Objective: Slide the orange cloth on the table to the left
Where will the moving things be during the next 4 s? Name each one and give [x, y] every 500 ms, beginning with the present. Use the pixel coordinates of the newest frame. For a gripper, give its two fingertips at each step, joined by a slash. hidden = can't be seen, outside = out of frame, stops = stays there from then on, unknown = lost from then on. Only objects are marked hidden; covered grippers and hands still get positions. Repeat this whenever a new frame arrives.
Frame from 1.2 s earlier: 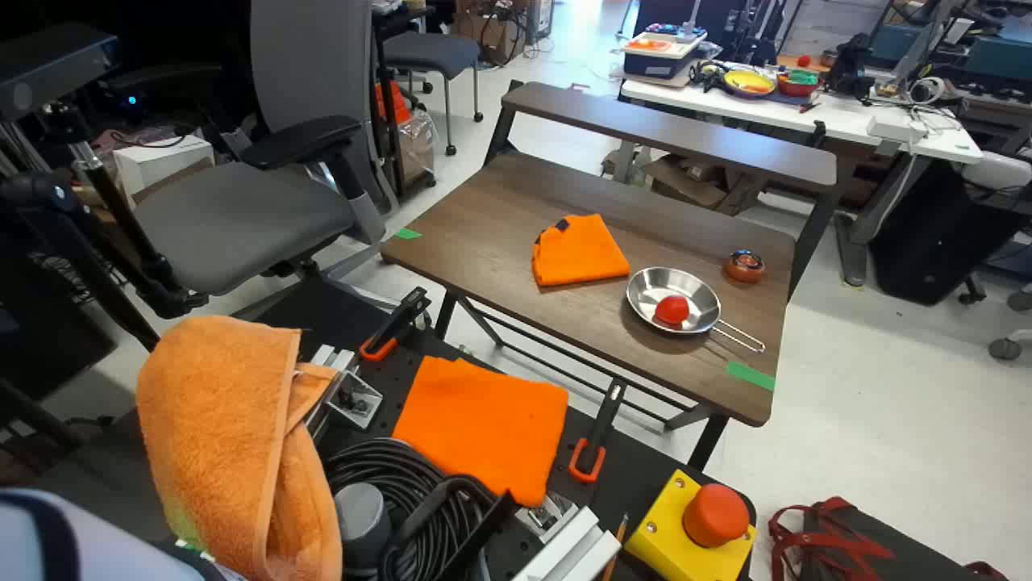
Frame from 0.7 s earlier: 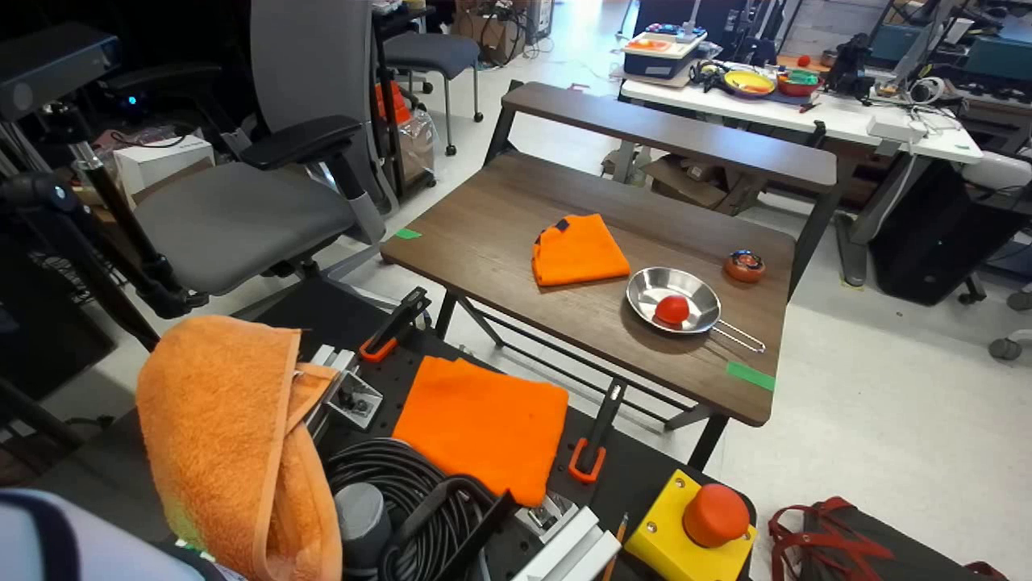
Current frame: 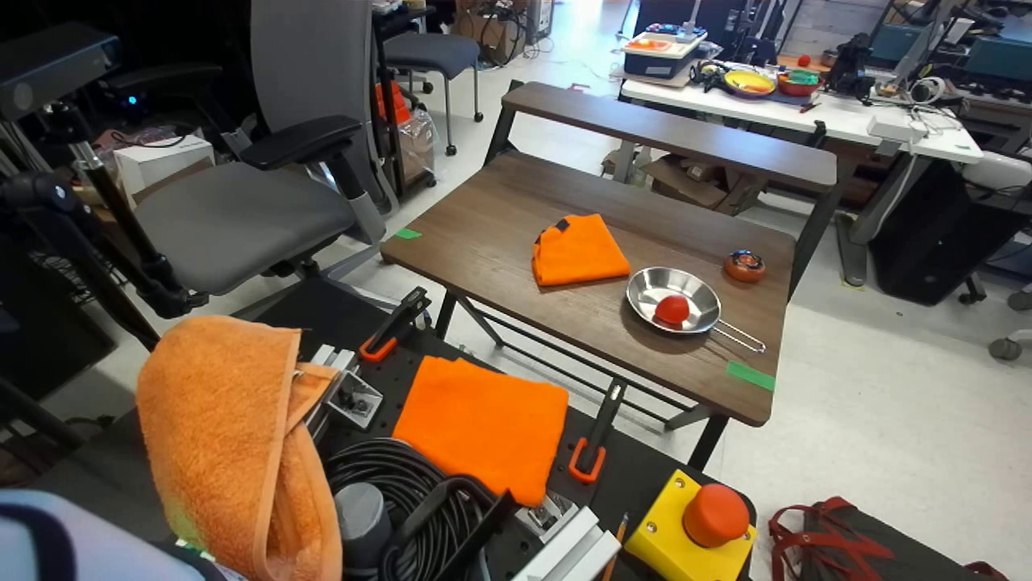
folded orange cloth: [579, 252] [579, 252] [579, 252] [579, 252] [579, 252] [579, 252] [562, 250] [518, 240] [513, 239]
gripper: outside [639, 13]/outside [652, 107]/[596, 77] [645, 193]/[601, 164] [636, 236]/[598, 210] [616, 257]/[583, 236] [605, 275]/[576, 257] [531, 240]/[503, 223] [516, 227]/[488, 210]

